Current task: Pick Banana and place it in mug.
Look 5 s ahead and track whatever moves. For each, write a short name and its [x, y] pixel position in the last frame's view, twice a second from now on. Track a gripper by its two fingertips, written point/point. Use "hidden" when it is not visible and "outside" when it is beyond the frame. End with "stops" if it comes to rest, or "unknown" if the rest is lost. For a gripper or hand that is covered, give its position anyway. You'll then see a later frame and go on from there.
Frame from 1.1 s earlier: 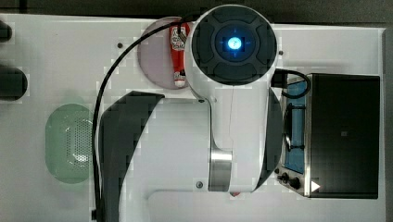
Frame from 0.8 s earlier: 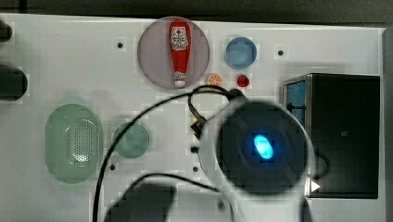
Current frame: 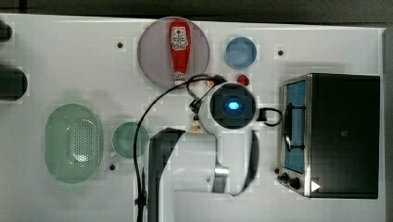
peeled yellow toy banana: [202, 124] hidden hidden hidden hidden [206, 117] hidden hidden hidden [136, 141] hidden
gripper: [221, 136]/[198, 116] [213, 149]/[189, 143] [217, 135]/[193, 131] [213, 138]/[199, 136] [209, 130]/[198, 129] [211, 122]/[197, 120] [169, 131]/[154, 127] [132, 148]/[117, 143] [114, 146]/[101, 141] [137, 156]/[113, 142] [141, 150]/[116, 135]

